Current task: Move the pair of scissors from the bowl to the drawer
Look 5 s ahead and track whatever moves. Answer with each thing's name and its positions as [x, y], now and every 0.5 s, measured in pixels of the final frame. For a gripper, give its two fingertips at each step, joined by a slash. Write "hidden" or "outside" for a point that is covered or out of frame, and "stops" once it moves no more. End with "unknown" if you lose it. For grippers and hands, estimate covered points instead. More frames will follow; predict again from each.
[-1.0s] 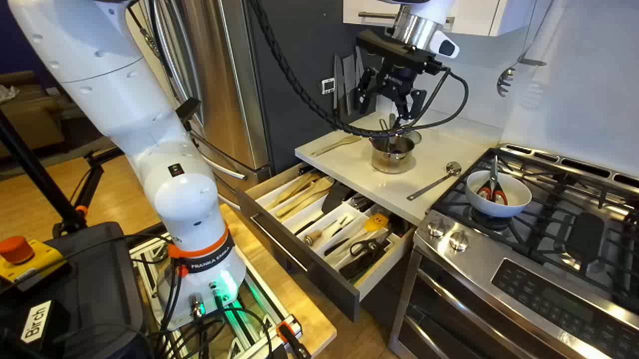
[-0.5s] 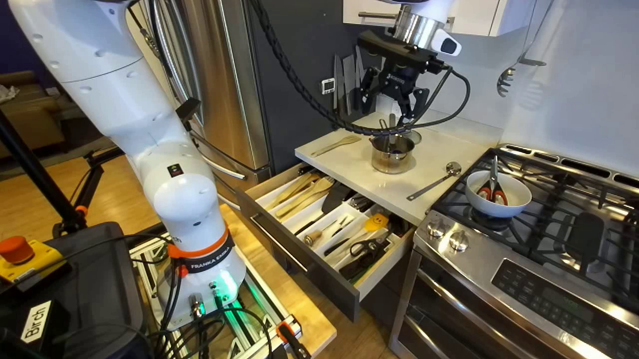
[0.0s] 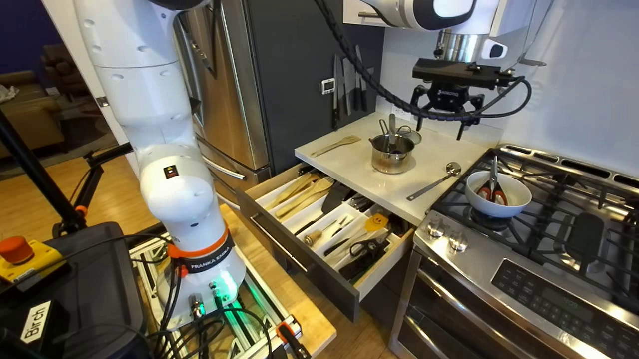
red-handled scissors: [492, 186] [492, 186] [492, 186] [492, 186] [492, 186] [492, 186] [492, 186] [492, 186] [492, 185] [494, 176] [495, 166]
gripper: [460, 139]/[422, 132] [486, 162]/[448, 154] [494, 152]/[456, 147] [510, 178]/[473, 170] [523, 190]/[486, 181] [519, 190]/[491, 185] [508, 197]/[487, 193] [505, 201]/[489, 198] [503, 201]/[487, 198] [501, 199]/[491, 197] [514, 178]/[504, 177]

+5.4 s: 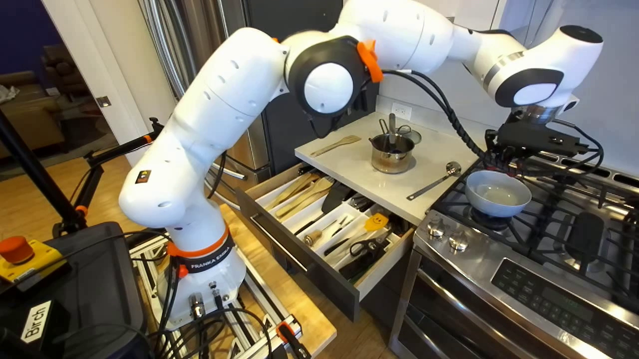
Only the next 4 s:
red-handled scissors: [496, 159] [465, 166] [433, 173] [400, 187] [361, 229] [344, 248] [358, 245] [366, 247] [367, 248]
gripper: [507, 166]/[496, 163] [447, 166]/[438, 162] [416, 175]/[408, 171] [392, 191]/[385, 186] [356, 232]/[348, 227] [344, 255]/[337, 250] [360, 249]/[352, 245] [368, 250]/[360, 246] [374, 240]/[353, 232]

